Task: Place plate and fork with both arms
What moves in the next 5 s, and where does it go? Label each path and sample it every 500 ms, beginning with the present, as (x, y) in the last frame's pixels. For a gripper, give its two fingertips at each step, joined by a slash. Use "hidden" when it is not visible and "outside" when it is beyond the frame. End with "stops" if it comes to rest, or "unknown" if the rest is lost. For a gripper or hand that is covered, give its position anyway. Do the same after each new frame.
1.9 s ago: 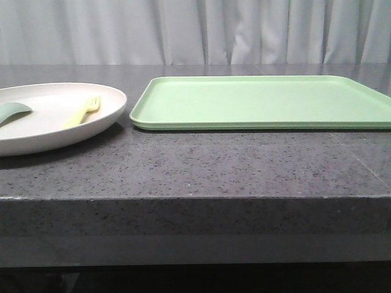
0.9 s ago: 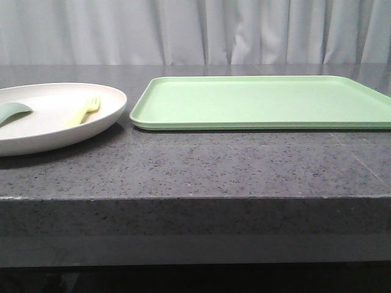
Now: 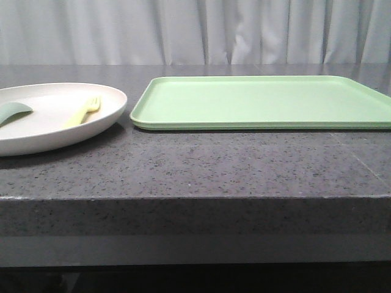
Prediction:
white round plate: (54, 118) (54, 118) (54, 118) (54, 118) (54, 118) (53, 118) (51, 118) (49, 106) (95, 46) (206, 52) (258, 80)
yellow plastic fork: (82, 112) (82, 112) (82, 112) (82, 112) (82, 112) (82, 112) (75, 113) (70, 111) (135, 44) (243, 52) (289, 83)
grey-green spoon: (10, 112) (10, 112) (10, 112) (10, 112) (10, 112) (10, 112) (8, 111) (5, 93) (60, 39) (171, 48) (223, 79)
robot's left gripper: outside outside outside outside outside outside outside outside outside (145, 45)/(147, 44) (189, 79)/(190, 78)

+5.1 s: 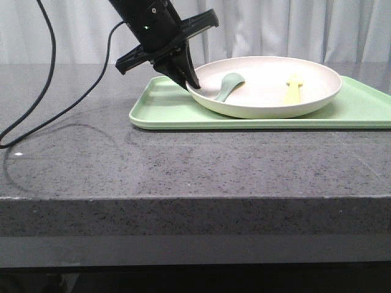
yellow plastic fork: (293, 90) (294, 91) (294, 91) (294, 92) (294, 92) (294, 92) (294, 92) (294, 92) (294, 92) (293, 90) (312, 68)
robot's left gripper: (189, 84)/(190, 83) (186, 74)/(202, 65) (189, 23)/(193, 21) (153, 6)/(153, 6) (23, 48)/(23, 48) outside outside outside stops
robot's right gripper: outside outside outside outside outside outside outside (275, 57)/(309, 65) (278, 87)/(311, 93) (286, 91)/(302, 93) (295, 65)/(301, 66)

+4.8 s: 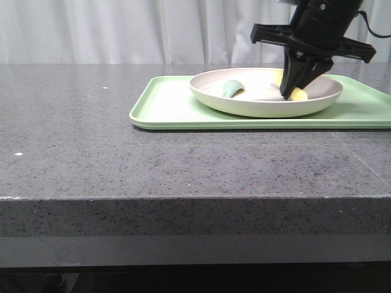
yellow plastic fork: (291, 86) (348, 36) (351, 62) (354, 87) (356, 102) stops
robot's right gripper: (290, 87)/(296, 88) (348, 36)/(354, 37) (352, 90)/(358, 91) (353, 92)/(369, 93) (379, 25)/(387, 26) outside outside outside stops

